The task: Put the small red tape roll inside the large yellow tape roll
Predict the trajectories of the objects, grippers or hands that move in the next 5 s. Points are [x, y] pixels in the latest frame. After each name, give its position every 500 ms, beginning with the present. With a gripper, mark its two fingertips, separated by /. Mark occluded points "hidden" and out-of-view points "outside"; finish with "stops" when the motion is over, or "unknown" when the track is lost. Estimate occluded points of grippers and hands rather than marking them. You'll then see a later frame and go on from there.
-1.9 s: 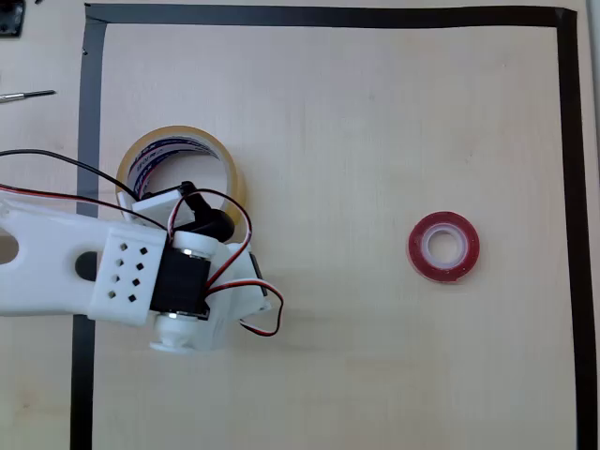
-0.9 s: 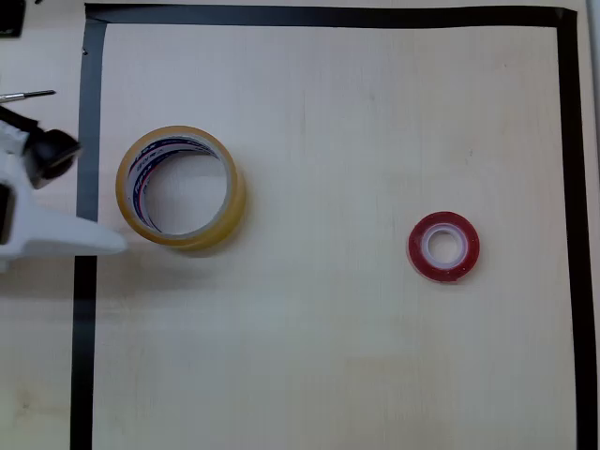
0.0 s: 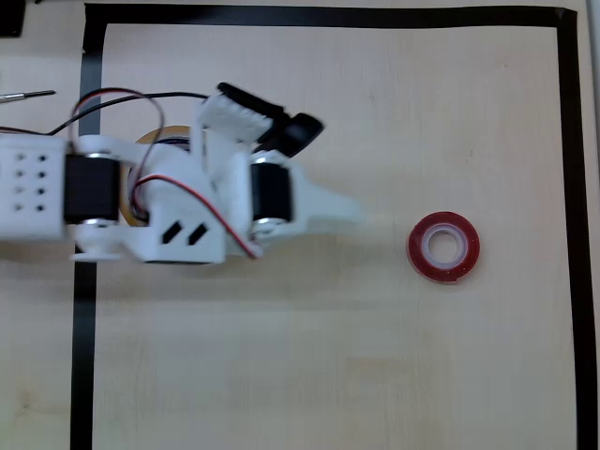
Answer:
small red tape roll: [443, 247] [443, 247] [443, 247] [443, 247] [417, 243] [374, 248] [365, 250] hidden hidden [359, 257] [359, 256]
gripper: [364, 219]/[364, 219] [443, 195]/[443, 195] [482, 224]/[482, 224] [453, 238]/[453, 238] [413, 243]/[413, 243] [353, 246]/[353, 246] [372, 258]/[372, 258] [402, 266]/[402, 266] [388, 282]/[388, 282] [359, 255]/[417, 256] [316, 252]/[368, 253]

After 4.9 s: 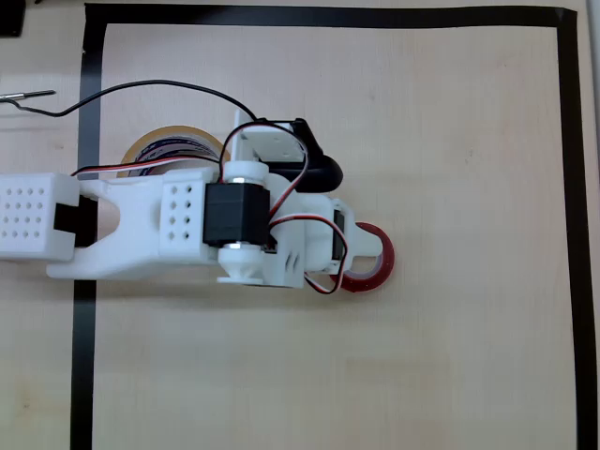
small red tape roll: [359, 257] [361, 255] [363, 247] [330, 238] [288, 206] [246, 173] [162, 156] [169, 176] [182, 190] [188, 196] [188, 196]
gripper: [319, 249]/[373, 251] [305, 249]/[356, 250] [299, 246]/[352, 247] [299, 244]/[312, 244] [300, 231]/[314, 228] [230, 199]/[245, 196] [110, 149]/[125, 145] [143, 188]/[158, 186] [133, 193]/[185, 188] [99, 172]/[145, 162] [103, 225]/[103, 225]

